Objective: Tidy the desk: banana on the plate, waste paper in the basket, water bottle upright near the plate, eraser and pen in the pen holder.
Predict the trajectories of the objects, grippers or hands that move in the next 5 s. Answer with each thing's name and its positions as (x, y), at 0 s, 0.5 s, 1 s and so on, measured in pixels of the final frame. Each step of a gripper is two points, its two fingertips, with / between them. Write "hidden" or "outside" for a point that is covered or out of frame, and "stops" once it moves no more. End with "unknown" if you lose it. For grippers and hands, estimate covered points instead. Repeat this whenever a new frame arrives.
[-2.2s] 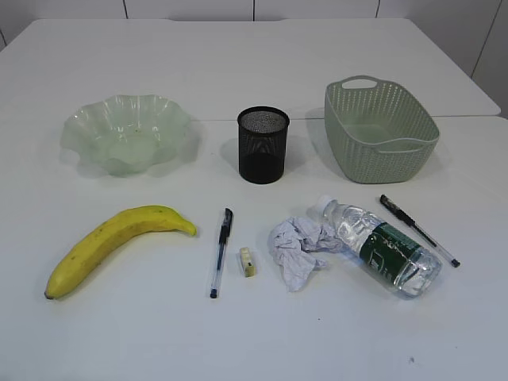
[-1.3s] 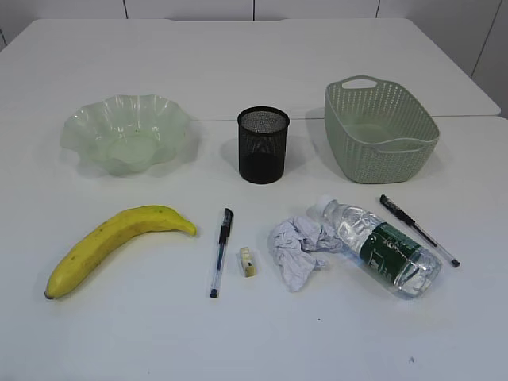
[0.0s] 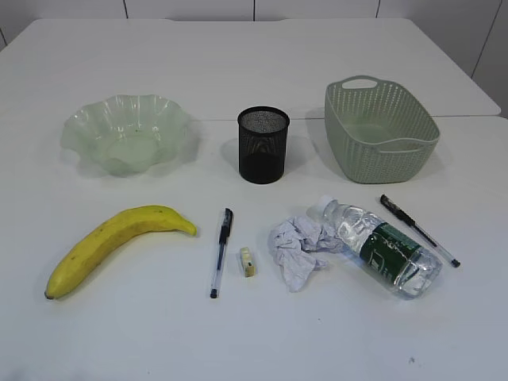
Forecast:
yellow banana: (112, 239) (112, 239) (112, 239) (112, 239) (112, 239) (112, 239) (112, 239) (112, 238) (115, 227) (118, 215) (121, 203)
robot's left gripper: outside outside outside outside/(28, 112) (57, 162)/(88, 179) (85, 186)/(116, 204) (95, 201)/(124, 220) (104, 210)/(132, 228) (110, 221)/(139, 237) (116, 230)/(133, 239) (121, 195)/(135, 202)

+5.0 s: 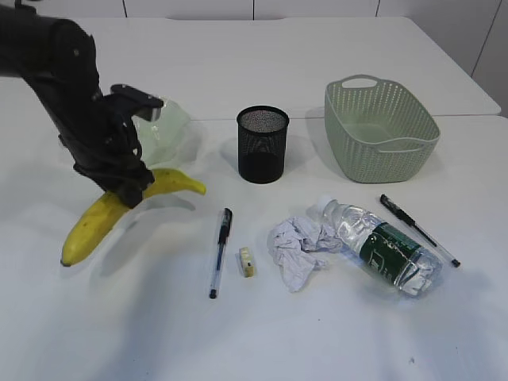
yellow banana: (121, 203) (121, 158) (120, 113) (123, 93) (131, 107) (122, 124) stops
robot's left gripper: (121, 195)/(135, 202) (121, 78)/(140, 78) (79, 68)/(96, 60) (112, 93)/(123, 81) (114, 103)/(126, 91) (111, 109)/(129, 92) (81, 72)/(106, 63) (20, 120)/(50, 123) outside/(24, 164) outside outside
robot's right gripper: outside outside outside outside outside outside outside outside outside outside (465, 116)/(504, 115)

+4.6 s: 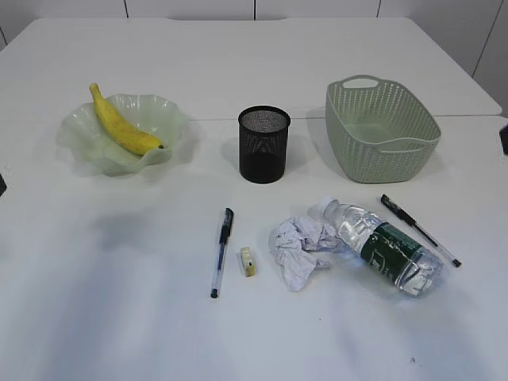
crumpled white paper: (302, 249) (302, 249) (302, 249) (302, 249) (302, 249) (302, 249) (303, 250) (305, 253) (306, 234) (313, 169) (359, 108)
robot's left gripper: outside outside outside outside outside/(1, 197) stops
robot's right gripper: outside (444, 130)/(482, 122) (352, 199)/(383, 182) (321, 206)/(350, 191) (304, 230)/(330, 214) (289, 231)/(313, 211) (286, 245)/(311, 223) (288, 251)/(307, 235) (296, 246)/(301, 241) (301, 163)/(307, 159) (354, 103)/(361, 101)

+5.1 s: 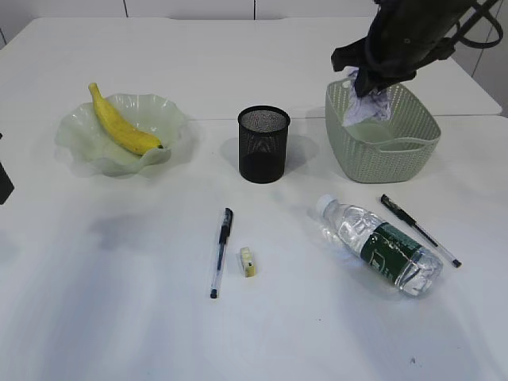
crumpled white paper: (367, 99) (374, 98) (376, 120) (379, 143) (379, 148) (379, 148) (379, 148) hidden hidden hidden hidden
robot's left gripper: outside/(3, 196) outside/(3, 195) outside/(3, 195) outside/(4, 194) outside/(4, 194) outside/(4, 200) outside outside stops
robot's right gripper: (362, 91)/(369, 90) (370, 89)/(377, 88) (366, 103)/(378, 102) (368, 89)/(399, 86) (386, 84)/(419, 79) (386, 89)/(418, 88) (357, 137)/(388, 127) (377, 198)/(405, 185) (363, 206)/(387, 186) (342, 211)/(372, 187) (334, 224)/(363, 202)

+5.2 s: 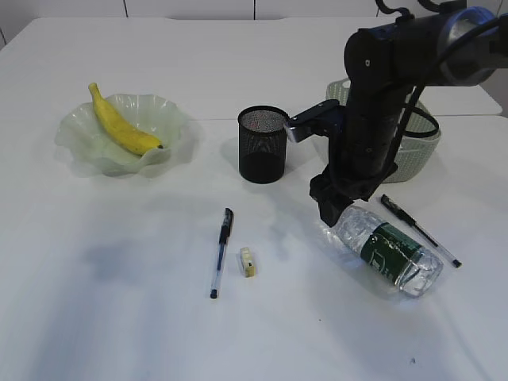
water bottle with green label: (381, 246) (381, 246) (380, 248) (387, 244) (398, 237) (413, 232) (415, 224) (337, 193) (249, 106) (227, 81) (229, 85)
robot's right gripper: (331, 222)/(359, 200) (334, 233)/(361, 211) (335, 242)/(359, 222) (336, 233)/(355, 220) (327, 201)/(350, 191) (357, 206)/(382, 196) (376, 204)/(403, 192) (300, 176)/(321, 166) (201, 57)/(220, 52) (183, 15)/(200, 11) (186, 28)/(202, 22)

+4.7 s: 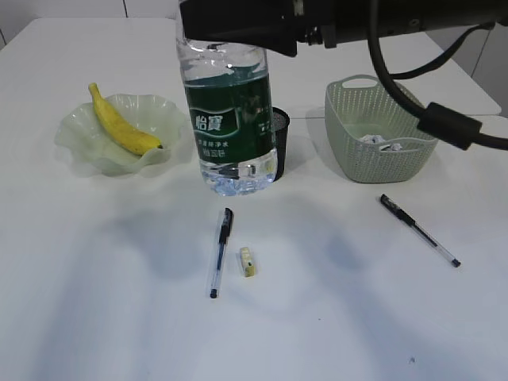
water bottle with green label: (227, 84) (230, 85) (236, 75) (232, 59) (221, 59) (201, 69) (176, 74) (152, 78) (113, 72) (70, 62) (28, 52)
robot's left gripper: outside outside/(27, 125) (50, 98)/(82, 103) (89, 60)/(119, 63) (138, 56)/(183, 70) (157, 67)/(200, 78) (159, 65)/(199, 75) (163, 63)/(192, 74) (139, 56)/(169, 67) (57, 32)/(88, 35) outside/(31, 34)
robot's right gripper: (185, 23)/(202, 18) (187, 28)/(203, 22) (194, 20)/(213, 14) outside outside outside outside outside outside (171, 134)/(203, 109) (331, 196)/(369, 172)

